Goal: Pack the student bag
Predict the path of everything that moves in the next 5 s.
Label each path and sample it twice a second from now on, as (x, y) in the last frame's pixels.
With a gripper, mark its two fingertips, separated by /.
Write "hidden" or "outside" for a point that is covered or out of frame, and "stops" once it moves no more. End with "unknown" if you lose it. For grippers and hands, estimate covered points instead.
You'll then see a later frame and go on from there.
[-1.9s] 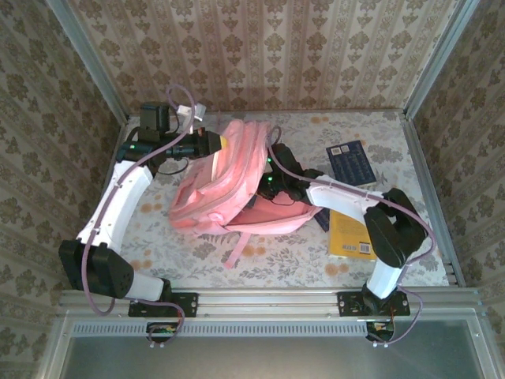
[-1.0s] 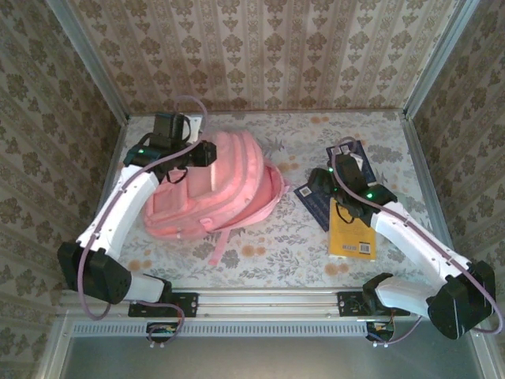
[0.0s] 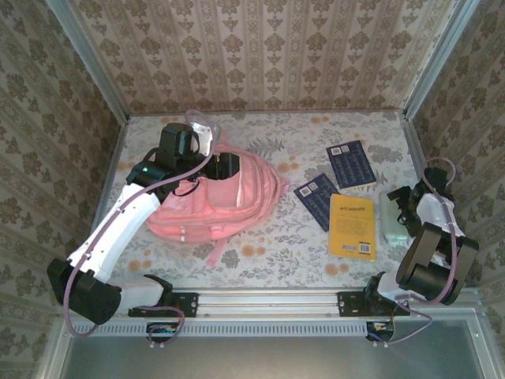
mint green pencil case: (394, 216) (381, 213) (366, 211) (353, 213) (353, 214) (353, 212) (346, 207) (323, 197) (311, 194) (298, 191) (296, 188)
yellow book: (352, 227) (344, 227) (334, 229) (321, 232) stops
dark blue book: (324, 202) (322, 202) (319, 203) (314, 203) stops
robot's left gripper: (223, 159)/(239, 162) (224, 159)/(241, 162) (225, 159)/(242, 163) (225, 159)/(242, 163) (226, 160)/(242, 163) (226, 160)/(242, 163) (229, 161)/(245, 165) (271, 183)/(289, 186) (283, 193)/(299, 198) (287, 196)/(295, 200) (276, 192)/(281, 195)
robot's right gripper: (394, 201)/(408, 227) (370, 200)/(387, 223) (359, 198)/(379, 218) (349, 204)/(372, 221) (343, 201)/(371, 206) (340, 204)/(362, 208) (346, 192)/(364, 197) (318, 176)/(329, 189) (299, 170)/(309, 184) (298, 165)/(310, 186) (301, 155)/(315, 168)

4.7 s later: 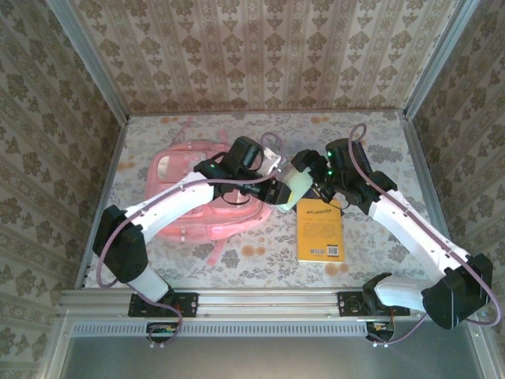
pink backpack: (213, 193) (213, 193) (213, 193) (213, 193) (213, 193) (213, 193) (213, 193) (217, 193) (231, 193) (235, 196) (236, 196)
mint green pencil case: (294, 189) (297, 188) (300, 186) (304, 185) (310, 192) (314, 197) (314, 197) (317, 196) (319, 191) (295, 189) hidden
yellow book: (320, 230) (320, 230) (320, 230) (320, 230) (320, 230) (320, 230) (320, 230) (321, 231) (325, 235) (327, 239) (327, 239)
dark blue book: (314, 203) (314, 203) (314, 203) (314, 203) (314, 203) (314, 203) (314, 203) (316, 204) (323, 208) (327, 211) (327, 211)
robot's left gripper: (284, 194)/(291, 198) (276, 193)/(279, 194) (276, 190)/(280, 191) (230, 175)/(246, 170) (233, 178)/(247, 173) (244, 180)/(253, 176) (245, 182)/(249, 181) (246, 177)/(247, 177) (233, 162)/(234, 162) stops
robot's right gripper: (295, 163)/(312, 185) (299, 157)/(307, 169) (298, 169)/(299, 173) (315, 180)/(319, 186) (321, 188)/(326, 194) (321, 191)/(327, 197) (322, 191)/(327, 197) (325, 193)/(330, 199) (332, 184)/(337, 191) (297, 182)/(302, 188) (260, 173)/(265, 180)

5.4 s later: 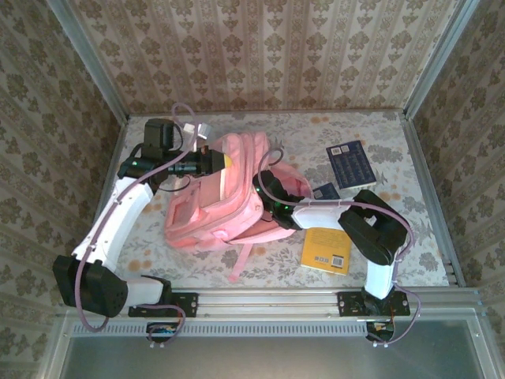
pink backpack: (234, 196) (234, 197) (223, 195) (217, 198) stops
yellow book: (327, 239) (327, 239) (327, 239) (327, 239) (325, 239) (320, 239) (314, 241) (312, 240) (315, 228) (311, 204) (305, 183)
robot's left gripper: (231, 162)/(231, 162) (225, 163)/(225, 163) (219, 166)/(219, 166) (221, 165)/(237, 171) (286, 208)/(302, 211) (295, 221)/(311, 222) (298, 222)/(310, 221) (301, 222)/(311, 221) (296, 208)/(311, 207) (282, 195)/(297, 191) (294, 181)/(301, 173)
robot's right gripper: (223, 177)/(237, 190) (237, 182)/(259, 190) (290, 177)/(315, 186) (335, 219)/(361, 234) (329, 224)/(350, 241) (324, 223)/(342, 239) (317, 225)/(334, 242) (319, 221)/(326, 231) (323, 219)/(324, 222) (319, 186)/(320, 188) (317, 172)/(318, 173)

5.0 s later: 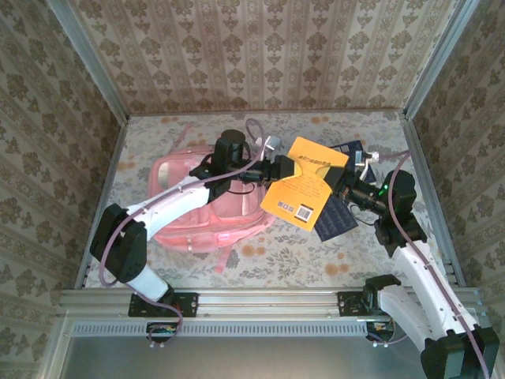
yellow book: (305, 183) (302, 179) (290, 175) (268, 154) (261, 148) (273, 154) (299, 167) (321, 185) (320, 197) (320, 199) (324, 198)
robot's left gripper: (294, 181)/(301, 173) (293, 170)/(295, 167) (280, 167)/(281, 165) (246, 143)/(246, 141) (250, 149)/(251, 147) (247, 153)/(248, 148) (212, 169)/(224, 156) (240, 179)/(249, 174) (246, 185)/(253, 181) (249, 181)/(249, 181) (244, 174)/(245, 174)
robot's right gripper: (318, 172)/(318, 174) (317, 168)/(317, 169) (311, 160)/(314, 174) (301, 167)/(303, 184) (276, 163)/(278, 176) (272, 161)/(273, 164) (308, 174)/(310, 176) (324, 193)/(327, 195) (323, 200)/(326, 201) (322, 201)/(325, 202) (332, 201)/(336, 202)

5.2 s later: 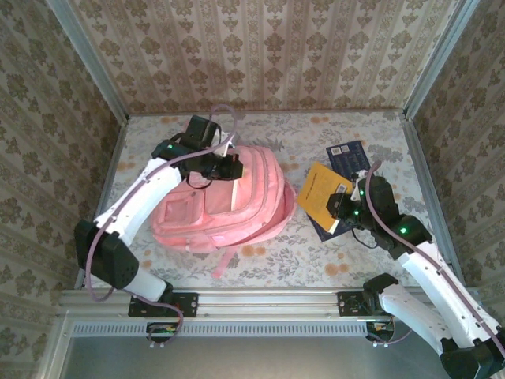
pink backpack: (223, 201) (227, 205) (235, 202) (234, 188) (232, 174) (230, 169) (230, 168) (230, 168) (229, 171) (231, 179) (230, 179)
yellow book: (327, 197) (296, 199) (267, 197) (253, 189) (239, 182) (239, 182) (241, 182) (240, 183) (238, 183) hidden hidden
robot's left gripper: (243, 173)/(243, 173) (226, 171)/(227, 171) (236, 164)/(236, 164) (244, 139)/(244, 139) (239, 137)/(239, 137) (227, 134)/(227, 134) (227, 133)/(227, 132) (228, 134)/(228, 133) (226, 138)/(227, 138) (242, 156)/(244, 156) (265, 158)/(279, 159)
robot's right gripper: (329, 200)/(333, 201) (303, 201)/(305, 201) (275, 196)/(276, 198) (239, 191)/(241, 193) (229, 177)/(243, 187) (243, 173)/(261, 183) (258, 180)/(267, 187) (257, 189)/(268, 195) (248, 184)/(263, 192) (300, 186)/(324, 194) (347, 198)/(369, 215)

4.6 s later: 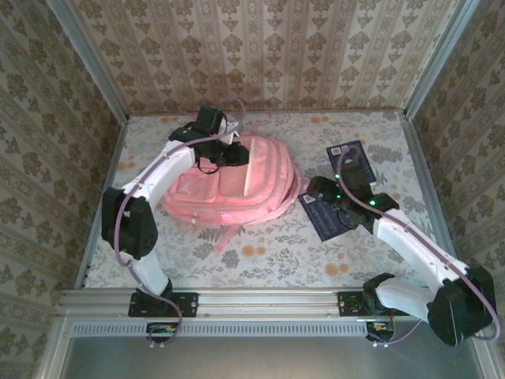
dark blue book: (327, 211) (327, 211) (324, 212) (317, 215) (312, 218) (312, 217) (312, 199) (312, 178) (303, 170) (295, 169) (283, 164)
robot's left gripper: (244, 161)/(248, 160) (280, 166)/(293, 168) (301, 212)/(314, 213) (295, 214)/(309, 215) (296, 221)/(307, 222) (296, 222)/(306, 223) (291, 197)/(304, 198) (277, 180)/(291, 177) (288, 176)/(297, 170) (289, 165)/(290, 164) (276, 159)/(277, 158)
robot's right gripper: (313, 186)/(338, 196) (346, 199)/(368, 216) (332, 201)/(351, 216) (322, 212)/(336, 226) (321, 218)/(329, 226) (324, 220)/(326, 223) (333, 208)/(333, 208) (326, 184)/(326, 184) (317, 175)/(317, 176) (311, 178)/(311, 179) (301, 172)/(313, 185)

